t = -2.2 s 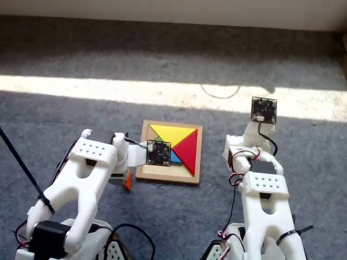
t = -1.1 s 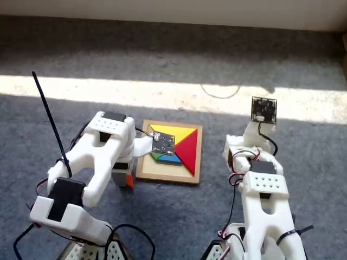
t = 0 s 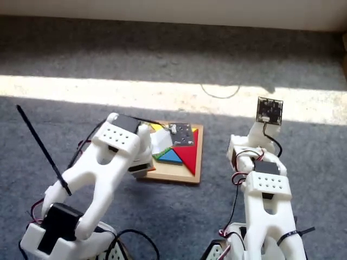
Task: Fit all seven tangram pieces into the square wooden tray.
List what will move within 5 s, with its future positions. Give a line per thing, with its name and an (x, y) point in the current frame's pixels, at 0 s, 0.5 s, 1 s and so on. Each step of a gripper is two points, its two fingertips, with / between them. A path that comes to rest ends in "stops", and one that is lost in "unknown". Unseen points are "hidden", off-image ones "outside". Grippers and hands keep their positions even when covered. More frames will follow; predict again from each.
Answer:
orange parallelogram piece: (139, 162) (160, 162) (168, 165) (165, 167) (162, 167) (162, 167) (173, 168) (174, 168) (175, 168) stops
left gripper: (141, 175)/(139, 156) (167, 170)/(162, 154) (176, 173)/(171, 157) (172, 167)/(168, 154) (160, 163)/(157, 156) (149, 171)/(146, 166) (160, 171)/(157, 167) (157, 171)/(153, 167) (151, 167)/(147, 162) (145, 162)/(140, 157) (138, 158)/(131, 152)

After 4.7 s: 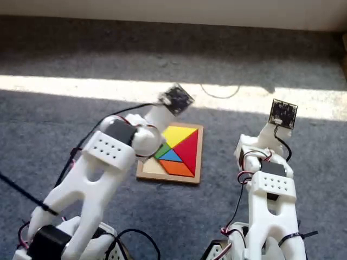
purple triangle piece: hidden hidden hidden (115, 144) (117, 146) (123, 143) (140, 150) (157, 163) (157, 161) (153, 161) (151, 164)
left gripper: (143, 160)/(138, 155) (135, 157)/(126, 149) (128, 153)/(114, 143) (124, 152)/(108, 140) (125, 154)/(110, 142) (130, 150)/(116, 139) (148, 153)/(132, 147) (165, 160)/(147, 163) (165, 156)/(147, 161) (167, 152)/(143, 159) (167, 147)/(140, 156)

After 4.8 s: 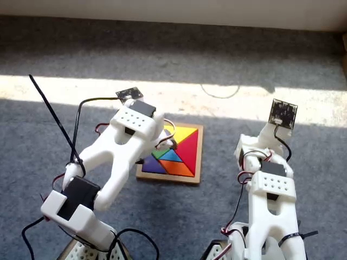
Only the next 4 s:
left gripper: (175, 148)/(143, 159) (156, 145)/(135, 152) (132, 141)/(114, 148) (103, 135)/(86, 147) (95, 137)/(80, 148) (99, 149)/(90, 152) (100, 161)/(93, 162) (100, 173)/(93, 174) (100, 183)/(93, 183)
right gripper: (248, 154)/(255, 156) (248, 154)/(255, 156) (251, 146)/(257, 148) (255, 132)/(261, 133) (248, 147)/(254, 148) (241, 161)/(247, 162) (240, 170)/(246, 171) (239, 178)/(246, 179) (239, 185)/(246, 186)

